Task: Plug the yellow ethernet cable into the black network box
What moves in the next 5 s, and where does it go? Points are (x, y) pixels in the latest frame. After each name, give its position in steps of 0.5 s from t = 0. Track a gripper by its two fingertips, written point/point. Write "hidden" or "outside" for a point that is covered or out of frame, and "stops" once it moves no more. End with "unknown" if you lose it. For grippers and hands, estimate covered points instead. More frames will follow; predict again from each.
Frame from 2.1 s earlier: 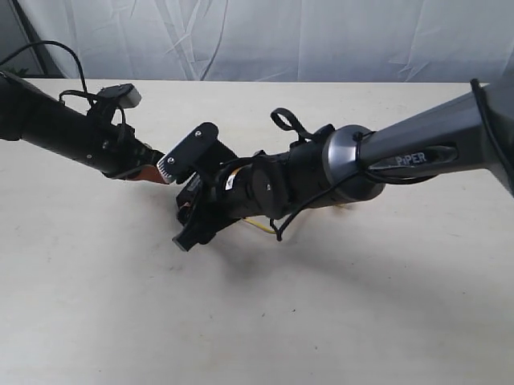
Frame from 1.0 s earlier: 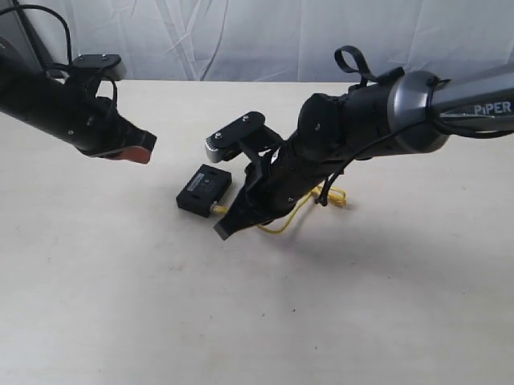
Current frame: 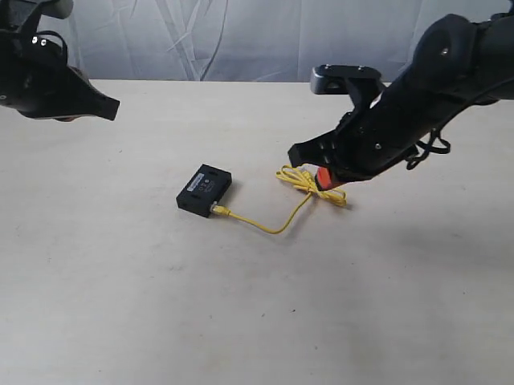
robot's left gripper: (102, 107)/(103, 107) (71, 116)/(72, 116) (31, 129)/(31, 129) stops
robot's right gripper: (318, 184)/(318, 184) (430, 173)/(431, 173) outside outside outside outside outside outside outside outside outside

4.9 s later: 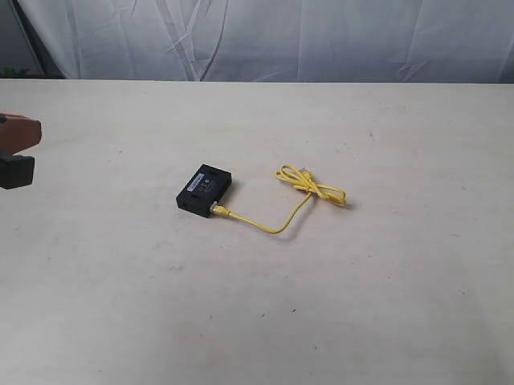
robot's left gripper: (30, 130)/(30, 130) (30, 130)/(30, 130) (30, 130)/(30, 130) (26, 129)/(27, 130) (4, 154)/(4, 154) outside outside outside outside stops

